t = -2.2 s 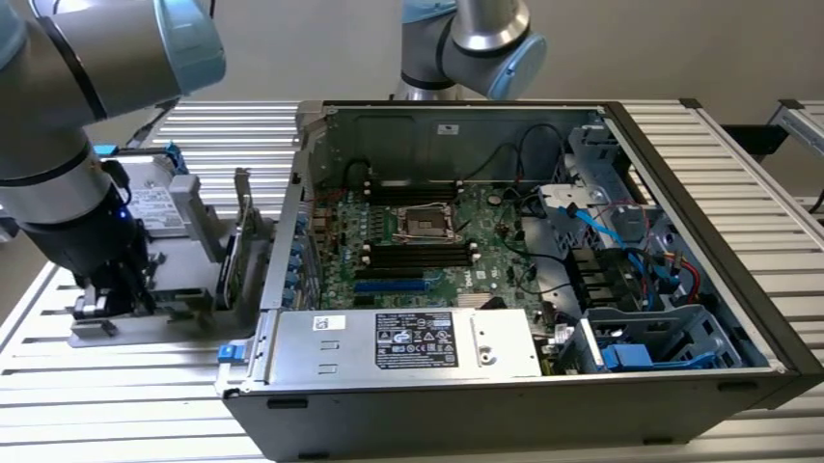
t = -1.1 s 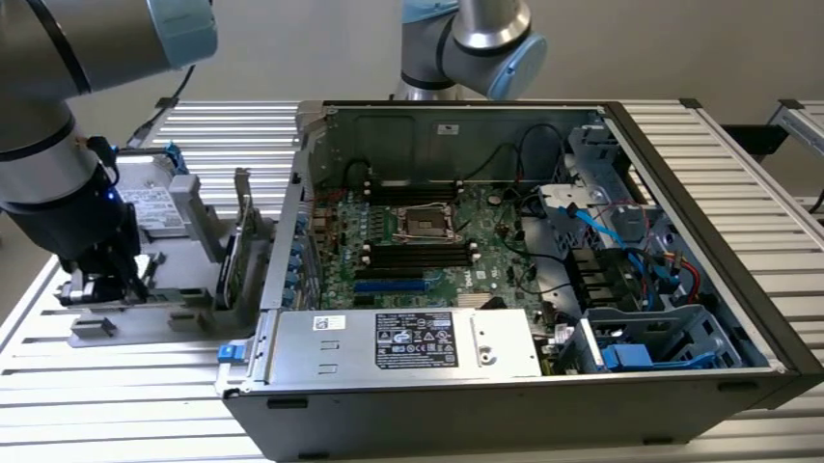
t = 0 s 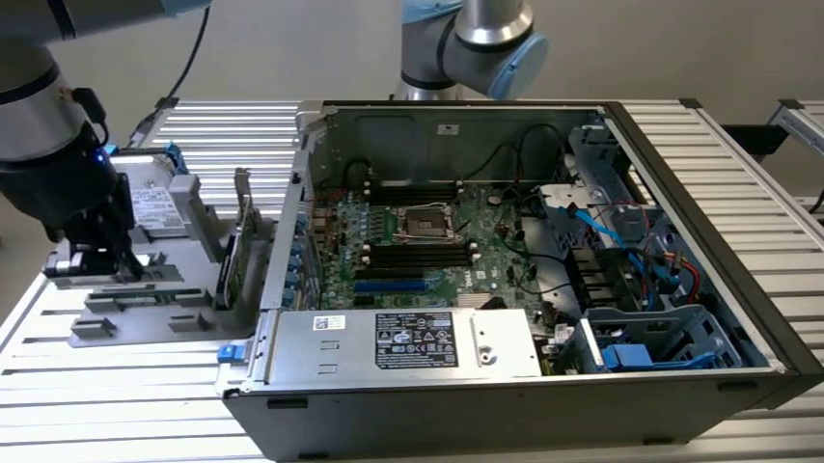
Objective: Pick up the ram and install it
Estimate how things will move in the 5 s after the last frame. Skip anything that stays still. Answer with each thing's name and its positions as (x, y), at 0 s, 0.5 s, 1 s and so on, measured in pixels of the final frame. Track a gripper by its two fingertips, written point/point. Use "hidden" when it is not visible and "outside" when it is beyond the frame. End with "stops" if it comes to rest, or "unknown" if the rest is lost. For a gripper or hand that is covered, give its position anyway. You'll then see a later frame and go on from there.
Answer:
green RAM stick: (117, 275) (120, 262) (122, 248) (131, 234) (143, 219) (157, 202) (174, 185) (189, 171) (212, 159) (234, 149) (262, 148)
gripper: (129, 274)/(128, 277) (135, 261)/(134, 264) (138, 247)/(138, 249) (149, 232)/(148, 234) (164, 216)/(163, 219) (179, 201)/(178, 203) (195, 184)/(195, 187) (213, 169)/(213, 171) (234, 156)/(233, 159) (257, 148)/(257, 151) (283, 145)/(283, 148)

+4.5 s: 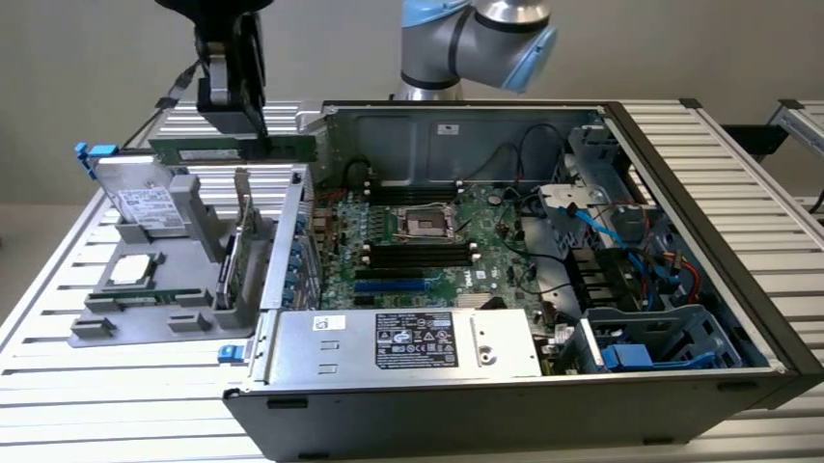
green RAM stick: (234, 149) (262, 148) (289, 147) (317, 147) (344, 146) (370, 149) (393, 155) (417, 161) (440, 167) (444, 170) (447, 173)
gripper: (257, 148)/(257, 151) (283, 145)/(283, 148) (310, 144)/(310, 147) (337, 144)/(337, 146) (364, 144)/(364, 146) (390, 147)/(391, 150) (415, 154)/(416, 157) (440, 160)/(440, 163) (458, 164)/(458, 167) (465, 169)/(465, 171) (465, 173)/(466, 175)

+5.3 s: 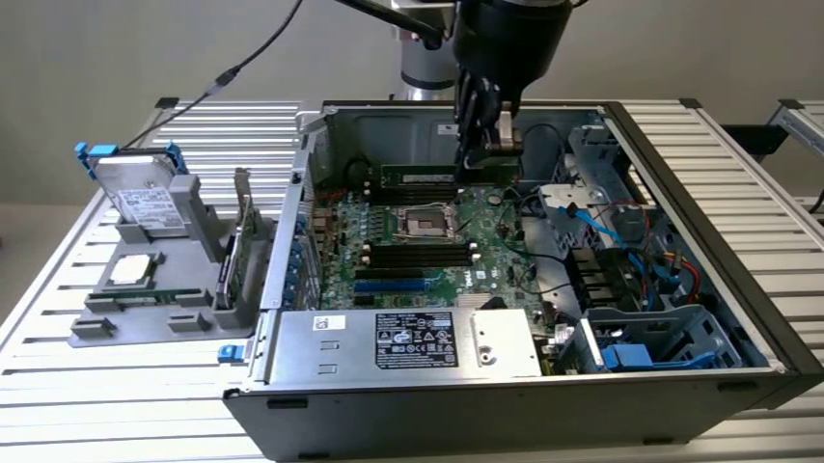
green RAM stick: (449, 175) (447, 174) (445, 174) (442, 173) (437, 170) (436, 170) (435, 170) (434, 171) (433, 172) (433, 172) (426, 177)
gripper: (464, 174)/(465, 176) (461, 173)/(462, 176) (459, 173)/(459, 176) (456, 171)/(456, 173) (451, 169)/(452, 171) (450, 168)/(451, 170) (450, 168)/(451, 170) (450, 168)/(451, 170) (449, 170)/(450, 172) (446, 171)/(447, 173) (437, 175)/(437, 177)

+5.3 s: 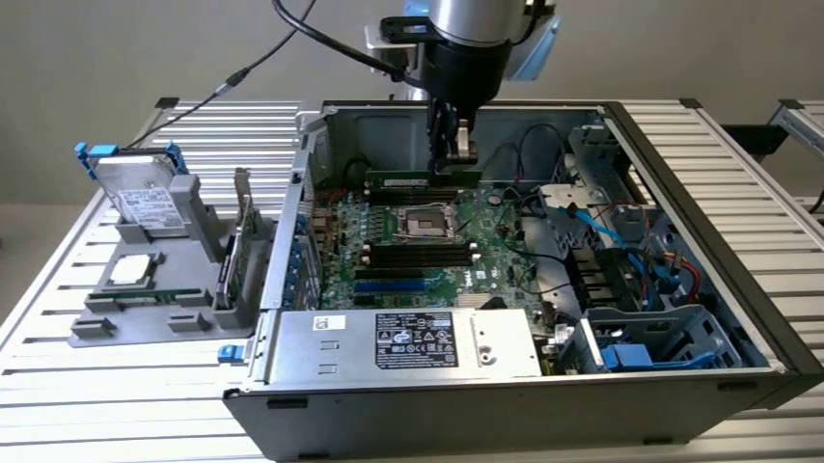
green RAM stick: (422, 180) (423, 186) (423, 192) (424, 198) (423, 204) (422, 210) (421, 215) (421, 220) (421, 225) (421, 230) (421, 234)
gripper: (437, 180)/(437, 182) (436, 187)/(437, 189) (436, 192)/(436, 194) (435, 198)/(436, 200) (435, 204)/(435, 206) (434, 210)/(435, 212) (434, 215)/(434, 217) (433, 220)/(434, 222) (433, 225)/(433, 228) stops

